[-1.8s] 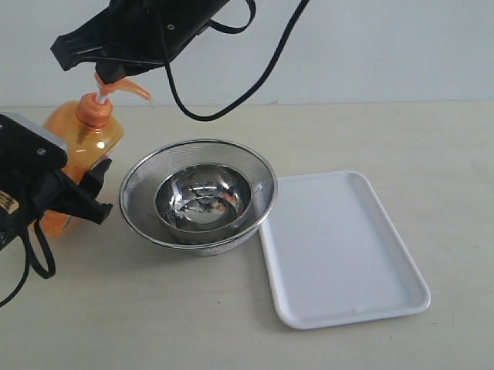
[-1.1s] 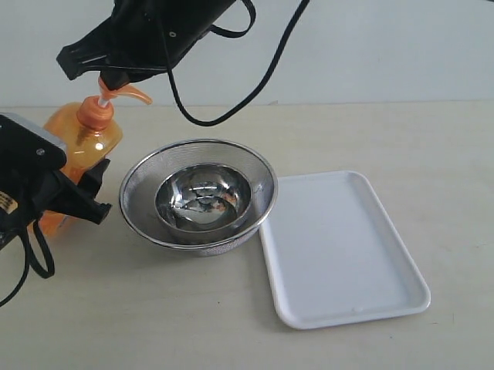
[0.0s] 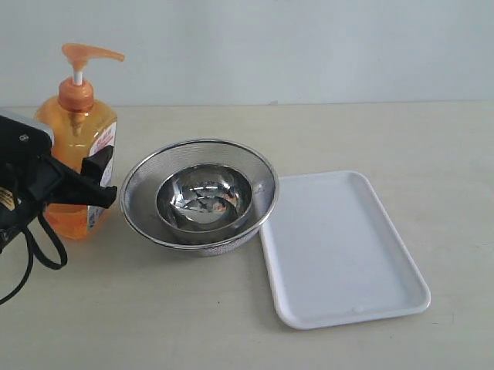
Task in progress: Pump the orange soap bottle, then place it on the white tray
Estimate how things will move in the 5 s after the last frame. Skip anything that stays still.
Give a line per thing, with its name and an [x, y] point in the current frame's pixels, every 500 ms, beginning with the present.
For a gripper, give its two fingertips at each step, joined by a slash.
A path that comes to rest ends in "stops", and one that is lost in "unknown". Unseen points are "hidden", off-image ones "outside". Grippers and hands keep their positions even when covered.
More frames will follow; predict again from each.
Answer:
orange soap pump bottle: [77, 153] [76, 153] [65, 155] [65, 161] [64, 162] [61, 115] [105, 83] [222, 92] [335, 106] [342, 138] [350, 169]
robot's left gripper: [58, 135]/[107, 152] [57, 138]/[106, 148] [42, 148]/[90, 146] [47, 149]/[96, 149] [43, 151]/[93, 154] [24, 108]/[76, 111] outside/[98, 2] outside [324, 84]/[376, 103] [338, 136]/[385, 159] [339, 150]/[383, 176]
robot's right gripper: outside outside [334, 118]/[334, 118] [383, 152]/[383, 152] [490, 177]/[490, 177] outside outside outside outside stops

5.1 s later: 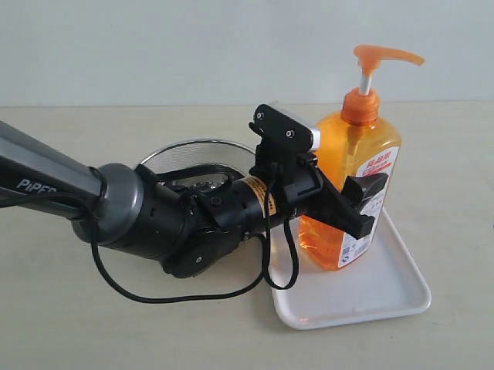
robot's left gripper: [339, 149]/[383, 176] [338, 149]/[383, 177] [340, 137]/[392, 170] [335, 140]/[393, 176] [337, 135]/[405, 176] [329, 149]/[391, 202] [300, 160]/[359, 227] [243, 149]/[299, 214] [259, 161]/[312, 232] [261, 174]/[264, 177] [263, 163]/[266, 165]
robot's right gripper: outside outside outside outside outside outside outside outside [452, 182]/[452, 182] [437, 165]/[437, 165] [420, 164]/[420, 164]

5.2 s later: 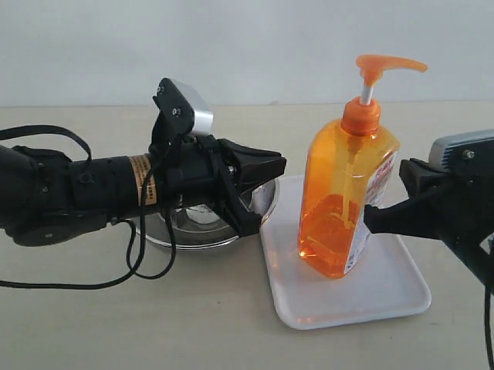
orange soap pump bottle: [349, 182] [348, 176] [347, 169] [347, 164] stops
robot's left gripper: [280, 161]/[282, 163] [306, 162]/[309, 164] [309, 167]/[311, 169] [313, 167]/[315, 169] [312, 169]/[314, 172] [240, 156]/[242, 159] [156, 171]/[158, 174] [108, 194]/[109, 198] [108, 196]/[109, 200] [105, 195]/[106, 199] outside
robot's right gripper: [406, 166]/[406, 166] [383, 160]/[383, 160] [372, 133]/[372, 133] [380, 136]/[380, 136] [407, 132]/[407, 132] outside outside outside stops

